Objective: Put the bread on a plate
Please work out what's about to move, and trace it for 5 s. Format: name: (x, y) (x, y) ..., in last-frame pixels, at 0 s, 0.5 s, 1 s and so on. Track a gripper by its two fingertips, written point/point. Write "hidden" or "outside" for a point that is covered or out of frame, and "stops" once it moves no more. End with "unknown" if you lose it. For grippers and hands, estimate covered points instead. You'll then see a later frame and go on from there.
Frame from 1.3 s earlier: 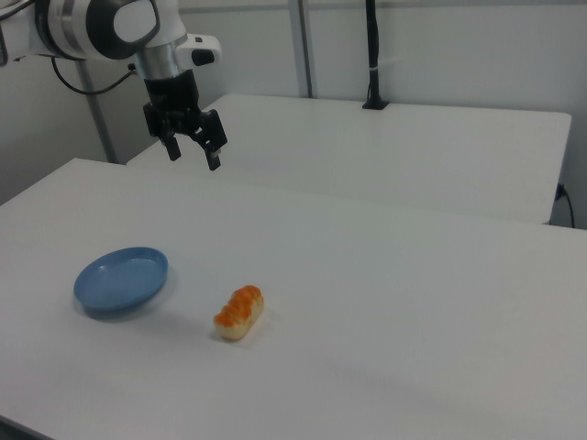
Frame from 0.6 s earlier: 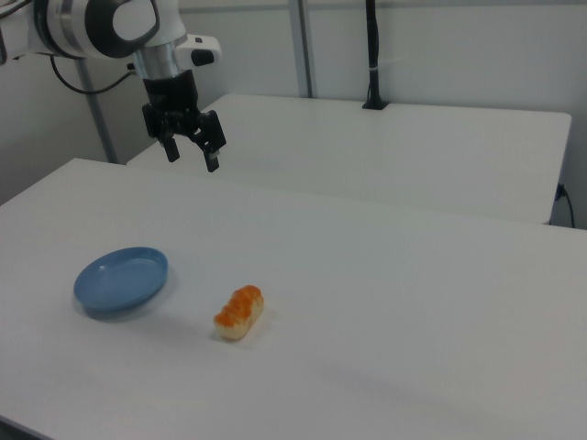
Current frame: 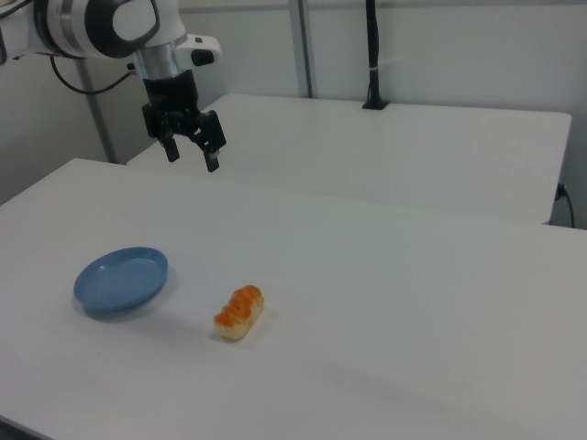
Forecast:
bread roll: (239, 313) (239, 313) (239, 313) (239, 313) (239, 313) (239, 313) (239, 313) (239, 312) (239, 306) (229, 297) (193, 278)
gripper: (214, 169)/(178, 161) (213, 180)/(177, 171) (225, 221)/(189, 211) (248, 260)/(209, 251) (255, 296)/(215, 287) (263, 313)/(224, 305) (264, 319)/(225, 312) (258, 324)/(228, 319) (252, 323)/(232, 320) (255, 299)/(234, 296) (225, 259)/(205, 257)

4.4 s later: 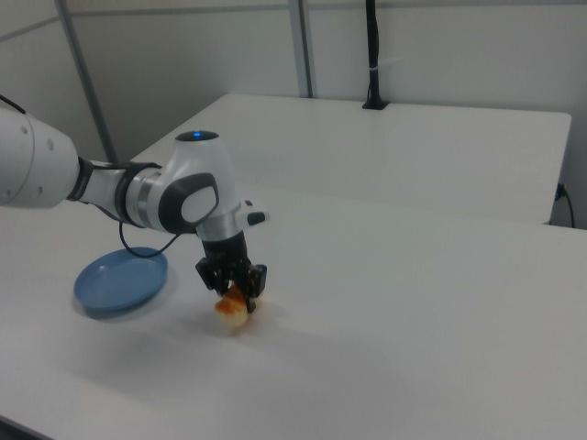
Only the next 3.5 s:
bread roll: (238, 302) (202, 283) (166, 264) (131, 247) (128, 269) stops
gripper: (254, 310)/(234, 307) (238, 267)/(219, 265) (176, 246)/(158, 243) (144, 256)/(126, 255) (138, 274)/(117, 273) (144, 269)/(111, 266) (162, 237)/(129, 231) (211, 194)/(176, 187)

